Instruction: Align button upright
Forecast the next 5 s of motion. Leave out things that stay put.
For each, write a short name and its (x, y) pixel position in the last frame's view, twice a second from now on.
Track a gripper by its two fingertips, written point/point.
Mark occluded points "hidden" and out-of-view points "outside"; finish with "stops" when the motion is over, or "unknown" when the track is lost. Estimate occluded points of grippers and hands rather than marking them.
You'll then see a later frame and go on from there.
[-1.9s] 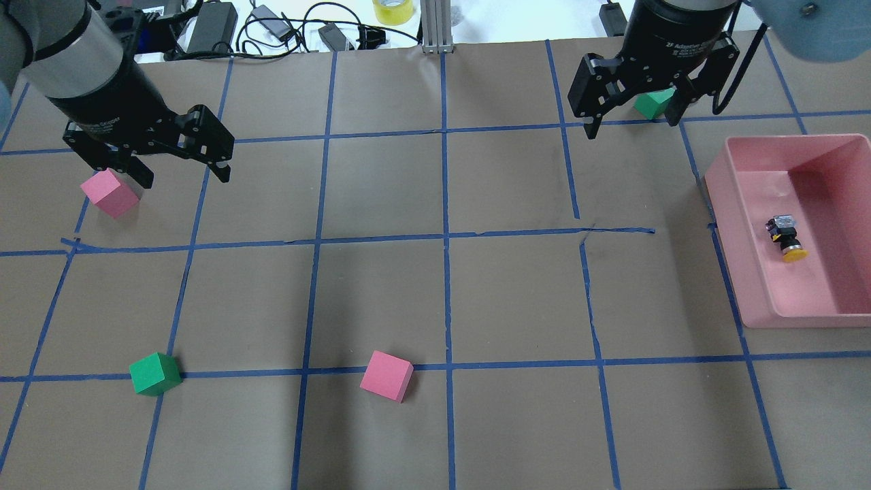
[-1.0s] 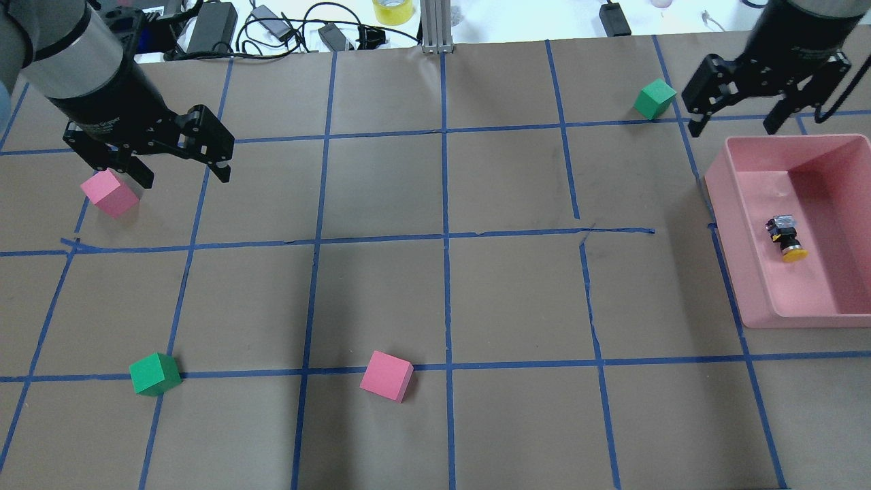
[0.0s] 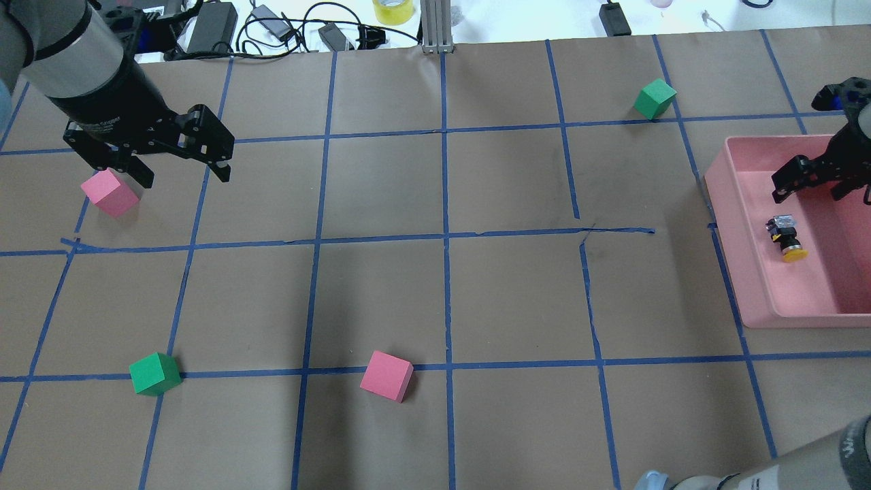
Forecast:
robot's right gripper: (777, 197)/(831, 195) (762, 217)/(814, 215) (763, 226)/(813, 224) (766, 229)/(815, 226) (780, 237)/(806, 235) (788, 238)/(803, 237) (798, 230)/(807, 229) (819, 193)/(819, 193) (800, 198)/(800, 198) (776, 206)/(802, 205) (765, 213)/(810, 212)

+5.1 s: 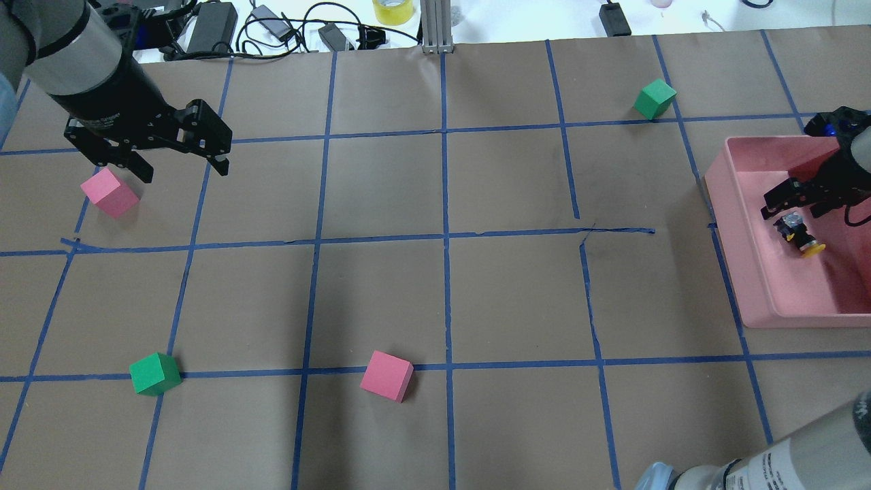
black push button with yellow cap: (799, 234) (799, 234) (799, 234) (799, 234) (799, 234) (799, 235) (798, 235) (795, 235) (815, 219) (810, 185) (748, 149)
robot's right gripper: (765, 214)/(810, 213) (763, 215)/(810, 214) (763, 217)/(809, 216) (762, 221)/(808, 221) (760, 225)/(805, 224) (761, 227)/(807, 226) (766, 230)/(798, 229) (774, 231)/(795, 231) (790, 214)/(814, 213) (797, 177)/(822, 175) (720, 142)/(745, 136)

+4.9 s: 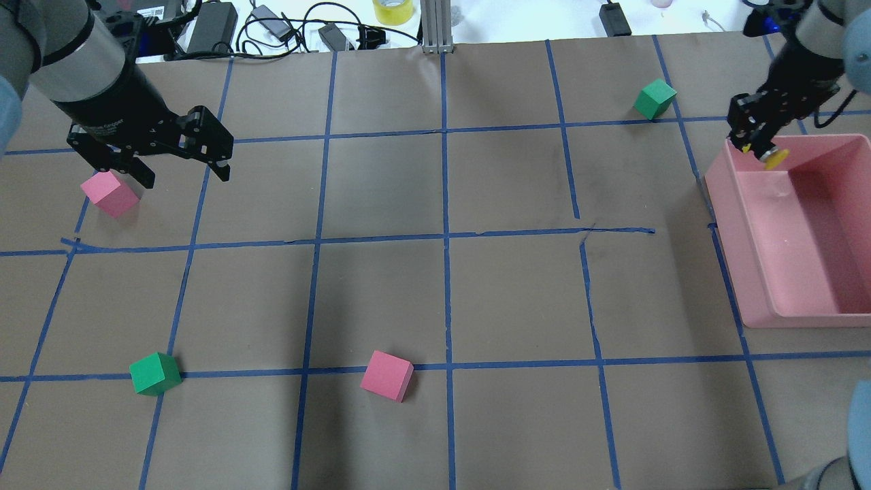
black push button with yellow cap: (765, 146) (653, 166) (541, 186) (454, 207) (436, 229) stops
robot's left gripper: (154, 182)/(224, 175) (154, 183)/(224, 175) (155, 182)/(225, 175) (155, 182)/(225, 175) (154, 182)/(224, 176) (151, 188)/(222, 181) (134, 204)/(207, 201) (150, 207)/(221, 204) (192, 209)/(258, 208) (252, 215)/(313, 213) (304, 219)/(360, 216)
robot's right gripper: (737, 144)/(762, 138) (613, 149)/(639, 145) (492, 177)/(517, 178) (427, 201)/(449, 205) (420, 220)/(441, 224) (422, 227)/(443, 231) (420, 225)/(443, 229) (414, 204)/(462, 210) (507, 158)/(565, 160) (583, 112)/(655, 113) (597, 118)/(673, 115)

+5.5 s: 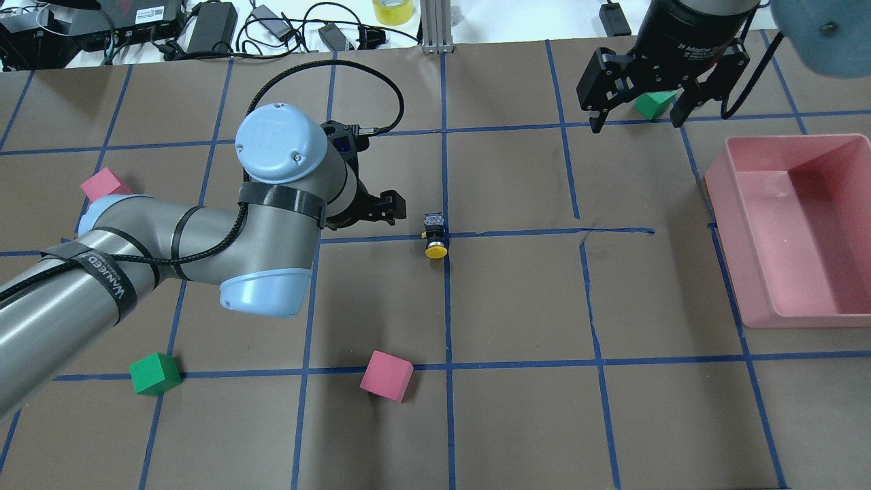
black push button with yellow cap: (435, 235) (435, 235) (435, 235) (435, 235) (436, 236) (437, 238) (440, 227) (438, 213) (437, 219) (436, 230) (433, 250)
robot's left gripper: (336, 224)/(389, 219) (365, 226)/(415, 219) (398, 232)/(446, 225) (414, 237)/(460, 231) (419, 242)/(457, 237) (430, 245)/(446, 244) (435, 230)/(452, 227) (431, 221)/(447, 213) (434, 225)/(444, 210) (442, 239)/(448, 222) (439, 261)/(444, 244)
robot's right gripper: (597, 127)/(671, 122) (594, 134)/(667, 129) (596, 135)/(668, 128) (595, 137)/(666, 130) stops

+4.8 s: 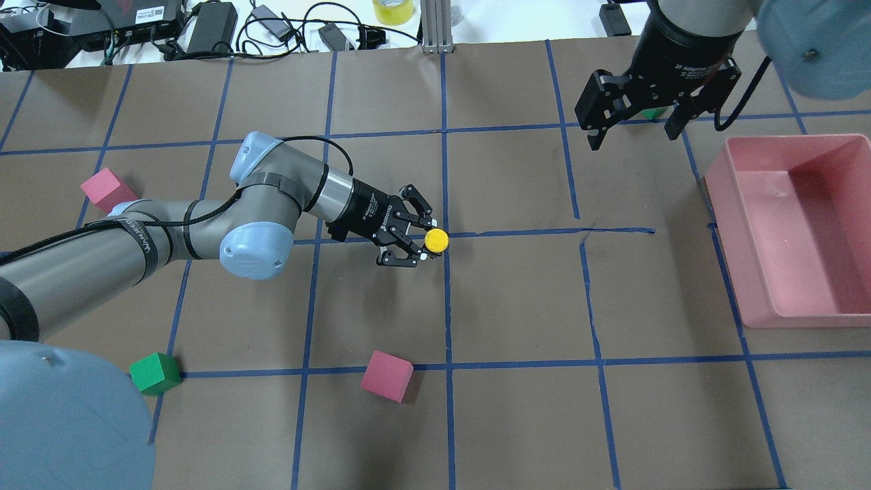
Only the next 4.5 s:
black push button with yellow cap: (434, 245) (432, 255) (434, 259) stops
robot's left gripper: (440, 254)/(445, 236) (438, 266)/(443, 249) (441, 268)/(445, 252) (441, 270)/(445, 253) (436, 276)/(443, 249) (405, 268)/(418, 222) (364, 230)/(383, 184) (282, 174)/(324, 138) (234, 150)/(290, 132) (225, 135)/(285, 127)

